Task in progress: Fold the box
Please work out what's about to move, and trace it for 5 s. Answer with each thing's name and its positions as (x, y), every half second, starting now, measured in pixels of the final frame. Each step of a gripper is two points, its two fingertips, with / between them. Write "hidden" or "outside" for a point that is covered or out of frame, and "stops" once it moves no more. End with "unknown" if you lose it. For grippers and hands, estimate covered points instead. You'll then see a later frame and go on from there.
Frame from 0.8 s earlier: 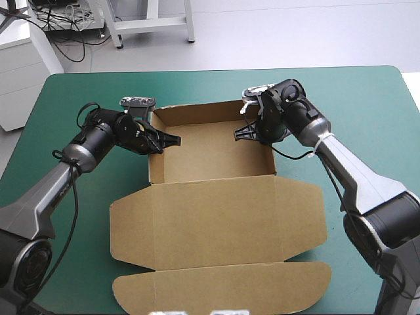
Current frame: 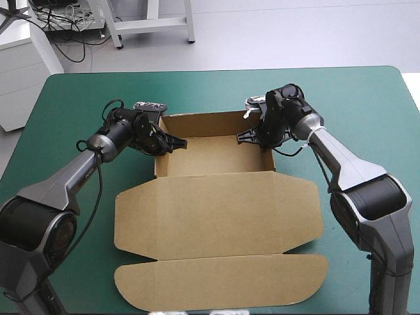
brown cardboard box: (219, 211) (220, 211) (220, 211) (220, 211) (220, 211) (222, 211) (240, 206) (310, 189) (342, 183) (351, 184) (351, 184)
left gripper: (161, 154)/(166, 154) (158, 150)/(170, 153) (147, 138)/(165, 142) (105, 110)/(131, 112) (37, 142)/(62, 139) (3, 238)/(26, 228) (8, 269)/(46, 254) (7, 262)/(46, 251) (10, 259)/(52, 248) (16, 260)/(60, 245) (16, 260)/(60, 245)
right gripper: (262, 148)/(267, 148) (256, 145)/(269, 143) (254, 136)/(273, 133) (260, 126)/(280, 122) (260, 133)/(279, 129) (260, 144)/(273, 142) (282, 147)/(288, 146) (366, 144)/(373, 145) outside outside outside

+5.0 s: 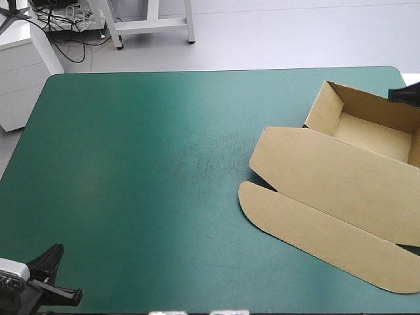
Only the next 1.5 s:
right gripper: outside (390, 185)/(419, 186) (379, 218)/(416, 220) (368, 251)/(411, 254)

